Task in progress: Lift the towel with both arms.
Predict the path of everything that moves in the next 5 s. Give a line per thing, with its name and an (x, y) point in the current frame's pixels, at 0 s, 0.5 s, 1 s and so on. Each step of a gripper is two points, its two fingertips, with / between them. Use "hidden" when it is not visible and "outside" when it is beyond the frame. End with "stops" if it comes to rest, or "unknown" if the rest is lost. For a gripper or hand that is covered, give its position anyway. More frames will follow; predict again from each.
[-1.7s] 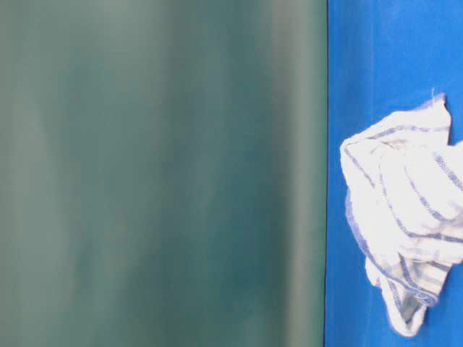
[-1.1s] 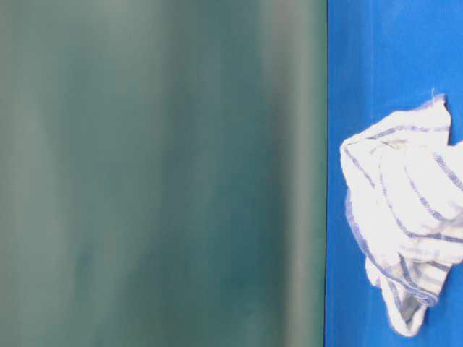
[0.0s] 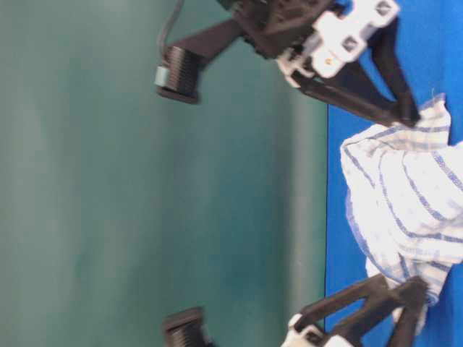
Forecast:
white towel with blue stripes: (407, 208) (394, 221) (381, 233) (311, 237) (201, 235) (90, 232) (164, 201) (356, 150) (430, 130) stops
left gripper: (385, 279)/(422, 282) (362, 278)/(386, 282) (339, 277)/(349, 281) outside outside outside outside (122, 231)/(131, 237) (239, 203)/(257, 210) (430, 159)/(462, 165) (462, 148)/(462, 168)
right gripper: (393, 122)/(415, 122) (380, 128)/(395, 126) (366, 133)/(374, 129) outside outside outside outside (113, 66)/(119, 60) (220, 45)/(236, 37) (396, 11)/(426, 0) (451, 13)/(462, 3)

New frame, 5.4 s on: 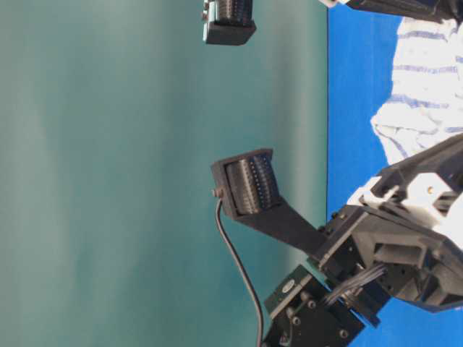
white towel with blue stripes: (430, 133) (429, 146) (319, 191) (143, 209) (76, 212) (109, 207) (274, 208) (431, 210) (431, 210) (431, 210) (377, 204)
left gripper: (462, 139)/(462, 146) (446, 167)/(452, 172) (231, 249)/(239, 255) (62, 322)/(69, 327) outside outside outside (183, 304)/(194, 312) (401, 308)/(409, 317) (460, 296)/(461, 312) (354, 302)/(356, 317)
right gripper: (444, 20)/(462, 16) (410, 28)/(417, 24) (214, 68)/(220, 63) (99, 93)/(106, 88) outside outside outside (141, 109)/(152, 101) (351, 94)/(381, 79) (449, 92)/(456, 78) (358, 93)/(360, 83)

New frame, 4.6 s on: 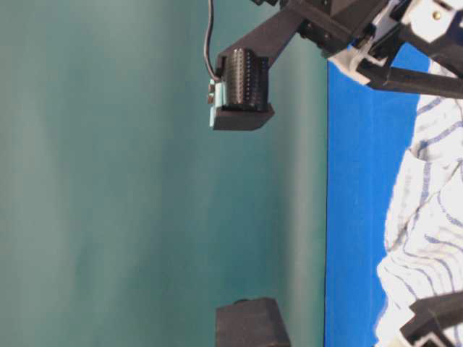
white towel with blue stripes: (431, 210) (362, 202) (293, 195) (223, 188) (105, 199) (111, 201) (427, 145) (433, 152) (433, 152) (435, 155) (437, 159)
left gripper: (462, 293)/(462, 311) (325, 305)/(327, 319) (186, 317)/(191, 327) (49, 329)/(56, 335) outside outside outside (58, 334)/(67, 340) (232, 321)/(249, 336) (393, 306)/(412, 335) (456, 299)/(462, 321)
right gripper: (462, 92)/(462, 80) (330, 93)/(332, 83) (197, 95)/(201, 87) (65, 96)/(71, 91) outside outside outside (38, 94)/(45, 88) (209, 80)/(220, 76) (367, 75)/(389, 70) (442, 75)/(462, 72)

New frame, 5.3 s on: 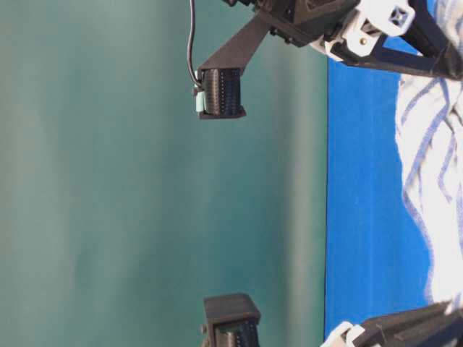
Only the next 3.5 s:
white towel with blue stripes: (438, 159) (317, 183) (110, 208) (51, 208) (193, 197) (387, 214) (417, 220) (417, 220)
left gripper: (451, 304)/(462, 311) (285, 288)/(292, 294) (58, 274)/(65, 280) outside outside outside (79, 275)/(88, 282) (200, 307)/(212, 329)
right gripper: (450, 76)/(462, 74) (262, 124)/(269, 120) outside outside outside outside (71, 165)/(79, 159) (211, 129)/(218, 123)

